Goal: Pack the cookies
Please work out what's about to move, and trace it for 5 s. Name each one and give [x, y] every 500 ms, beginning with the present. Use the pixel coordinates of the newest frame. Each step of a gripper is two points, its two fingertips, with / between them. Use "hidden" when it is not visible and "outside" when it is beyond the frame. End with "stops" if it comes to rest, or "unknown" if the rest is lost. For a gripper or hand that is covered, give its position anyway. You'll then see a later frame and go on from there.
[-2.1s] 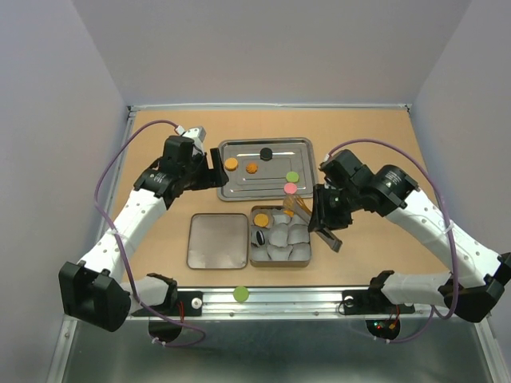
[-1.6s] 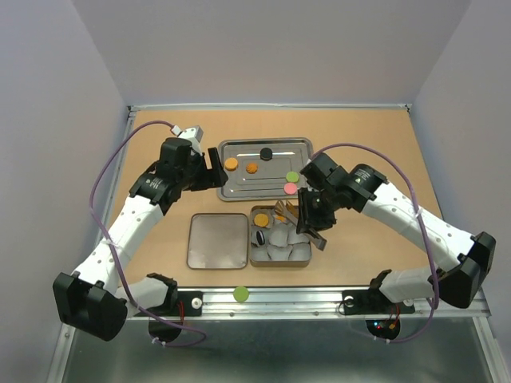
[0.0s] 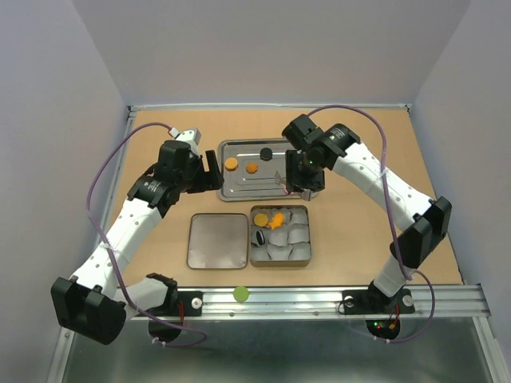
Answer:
metal tongs: [293, 186] [299, 186] [301, 196] [300, 196] [304, 188] [319, 215] [317, 223] [315, 223] [309, 207] [298, 192] [299, 183]
pink round cookie: [290, 188] [290, 188] hidden hidden [293, 172] [301, 199] [302, 208] [298, 211] [299, 219] stops
robot's left gripper: [199, 181]/[224, 179] [194, 183]/[219, 181] [192, 186]/[217, 185] [192, 186]/[217, 184] [197, 187]/[221, 185] [203, 187]/[227, 186] [204, 188]/[227, 187] [204, 191]/[227, 189] [204, 191]/[227, 189] [192, 189]/[218, 188] [184, 188]/[211, 186]
robot's right gripper: [291, 190]/[308, 190] [291, 192]/[308, 191] [294, 200]/[309, 199] [296, 202]/[306, 201] [303, 186]/[314, 187] [315, 221]/[325, 222] [313, 229]/[323, 231] [309, 228]/[323, 230] [305, 213]/[320, 215] [295, 197]/[311, 197] [295, 186]/[310, 185]

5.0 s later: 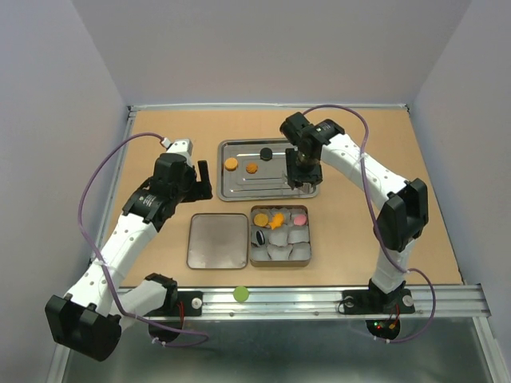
metal tongs: [299, 183] [302, 182] [300, 183] [295, 175] [301, 197] [307, 232] [307, 242] [304, 235] [303, 230] [301, 231] [287, 203]
green round cookie: hidden hidden hidden [282, 169] [274, 190] [276, 229] [279, 240] [280, 233] [281, 227] [279, 236] [279, 236]
robot's left gripper: [184, 188]/[211, 186] [183, 188]/[210, 186] [184, 188]/[210, 186] [186, 187]/[213, 185] [196, 184]/[221, 182] [199, 185]/[224, 182] [198, 183]/[222, 180] [196, 184]/[221, 181] [196, 188]/[221, 184] stops
robot's right gripper: [295, 186]/[310, 185] [297, 188]/[312, 186] [299, 189]/[309, 188] [290, 177]/[300, 176] [300, 211]/[309, 211] [306, 243]/[314, 242] [306, 248]/[315, 247] [303, 242]/[312, 241] [300, 236]/[310, 236] [298, 237]/[312, 236] [288, 211]/[302, 210]

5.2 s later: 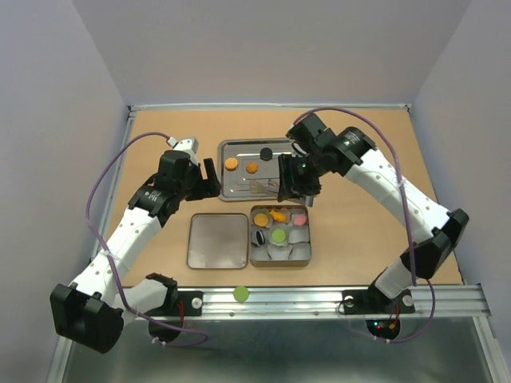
metal tongs: [281, 192] [273, 187] [265, 182] [260, 180] [276, 170] [304, 208] [320, 234] [326, 243] [322, 241] [309, 221] [286, 194]
orange swirl cookie: [252, 168] [252, 168] [252, 168] [252, 168] [262, 155] [282, 193] [295, 220] [301, 231] [298, 233] stops
robot's right gripper: [278, 199]/[292, 199] [260, 181]/[275, 179] [258, 183]/[272, 181] [259, 184]/[269, 183] [270, 173]/[280, 172] [304, 217]/[313, 215] [323, 248]/[332, 246] [324, 251]/[333, 249] [319, 249]/[332, 247] [307, 225]/[320, 223] [286, 200]/[300, 198]

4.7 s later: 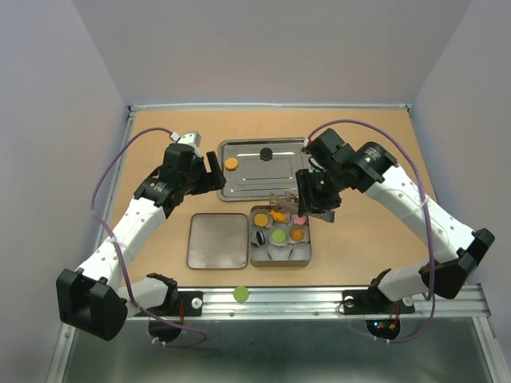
metal tongs: [301, 208] [276, 184] [278, 170] [276, 163] [274, 171] [273, 174] [276, 149] [286, 180] [293, 216] [298, 250] [298, 255]
black sandwich cookie: [266, 154] hidden [265, 150] [266, 149] hidden hidden [265, 127] [266, 168] [265, 208] [264, 244] [266, 250]
robot's right gripper: [299, 214]/[312, 212] [275, 189]/[289, 187] [278, 172]/[291, 171] [273, 171]/[286, 170] [270, 176]/[282, 175] [271, 176]/[280, 175] [274, 153]/[284, 152] [286, 187]/[296, 187] [297, 225]/[305, 225] [299, 255]/[307, 255] [299, 260]/[307, 260]

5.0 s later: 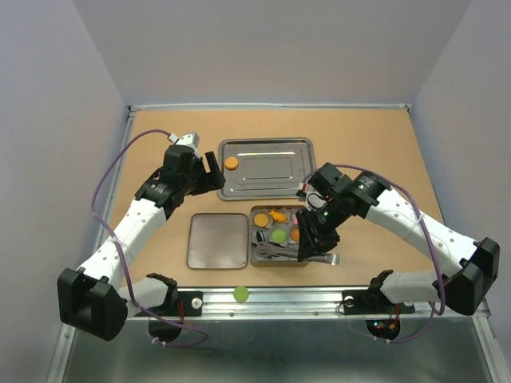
metal tongs: [298, 255] [291, 254] [289, 246] [282, 245] [276, 264] [272, 285] [268, 302] [261, 305] stops
robot's left gripper: [201, 183]/[225, 179] [200, 184]/[223, 180] [200, 184]/[223, 180] [204, 183]/[227, 179] [193, 183]/[216, 176] [184, 190]/[206, 179] [180, 195]/[202, 182] [177, 200]/[199, 187] [175, 201]/[196, 188] [174, 205]/[195, 192] [173, 205]/[194, 192]
robot's right gripper: [299, 260]/[307, 260] [292, 259]/[303, 258] [290, 253]/[301, 253] [284, 250]/[296, 249] [276, 270]/[289, 264] [279, 291]/[291, 282] [271, 306]/[283, 295] [261, 308]/[274, 296] [261, 311]/[273, 299] [264, 312]/[274, 301] [266, 313]/[275, 303]

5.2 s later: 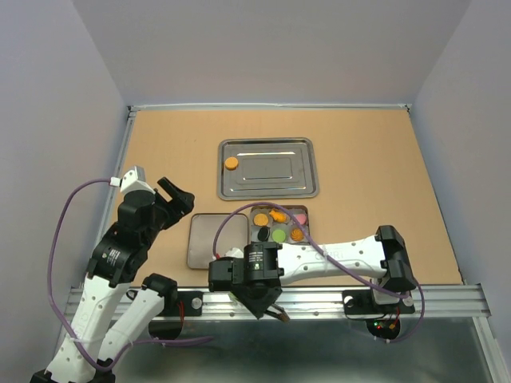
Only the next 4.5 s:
metal tongs: [259, 307] [257, 298] [274, 273] [298, 259] [307, 257] [306, 260] [285, 239] [257, 204] [248, 174] [245, 178]
green round cookie: [237, 294] [235, 287] [244, 257] [270, 245] [281, 245] [280, 252] [278, 254] stops
robot's right gripper: [261, 309]/[270, 299] [257, 297]/[266, 288] [272, 251]/[283, 245] [301, 248]/[311, 244] [307, 261]/[317, 257] [305, 265]/[320, 259] [282, 242]/[297, 236] [260, 201]/[275, 196] [245, 179]/[257, 176] [243, 181]/[256, 178]

